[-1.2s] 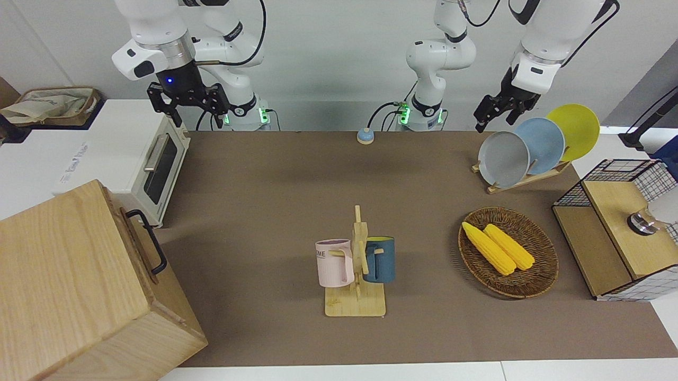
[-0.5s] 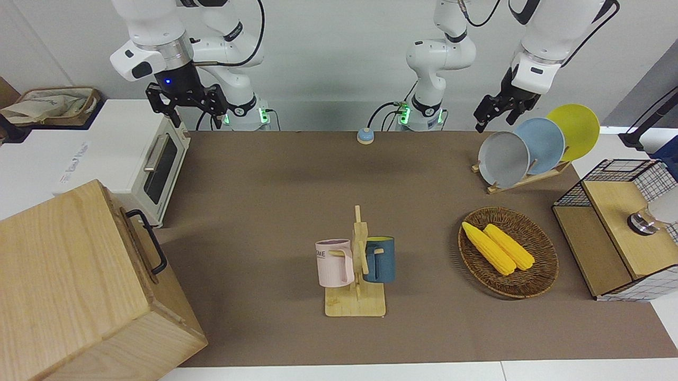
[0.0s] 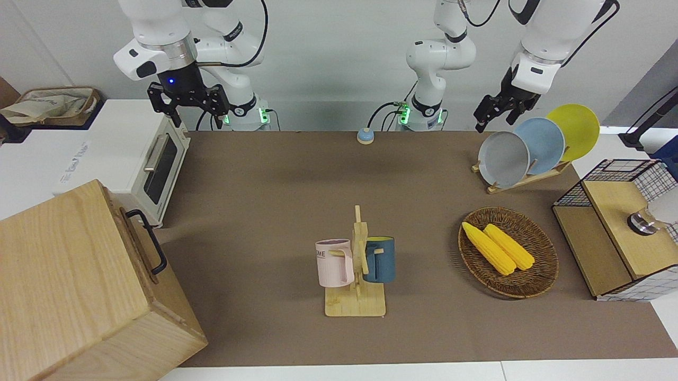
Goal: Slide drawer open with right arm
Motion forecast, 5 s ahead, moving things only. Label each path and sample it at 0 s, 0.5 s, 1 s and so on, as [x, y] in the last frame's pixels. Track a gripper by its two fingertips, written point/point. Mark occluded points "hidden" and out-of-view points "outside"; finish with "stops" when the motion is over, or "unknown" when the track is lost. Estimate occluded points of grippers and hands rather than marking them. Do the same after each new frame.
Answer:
wooden drawer with black handle: [82, 288] [82, 288] [82, 288] [82, 288] [82, 288] [82, 288] [82, 288] [82, 288] [82, 288] [83, 287] [97, 279]
robot's right gripper: [183, 124]/[223, 127] [194, 131]/[232, 138] [199, 140]/[229, 151] [206, 155]/[221, 167] [208, 163]/[224, 182] [206, 166]/[222, 190] [188, 187]/[203, 209] [155, 204]/[173, 226] [138, 214]/[157, 235] [131, 226]/[143, 237] [146, 230]/[150, 234]

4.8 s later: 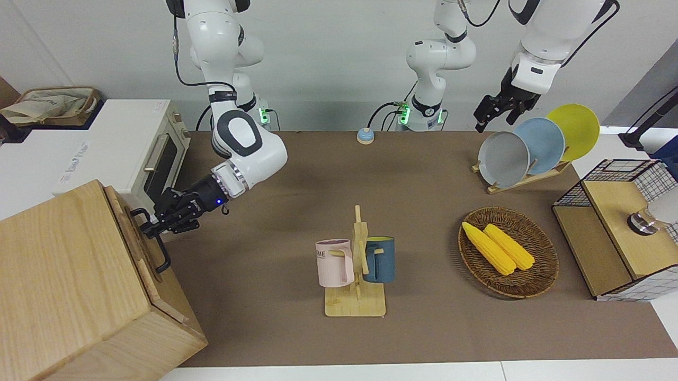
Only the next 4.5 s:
wooden drawer with black handle: [86, 286] [115, 269] [163, 243] [195, 227] stops
small green box: hidden [138, 244] [185, 219] [217, 201] stops
robot's right gripper: [143, 231]/[148, 235] [168, 219]/[172, 223] [225, 189]/[228, 194] [253, 172]/[256, 176] [260, 157]/[269, 173] [280, 142]/[291, 163] [275, 139]/[289, 160] [267, 129]/[289, 147] [238, 130]/[272, 143] [189, 127]/[229, 131]

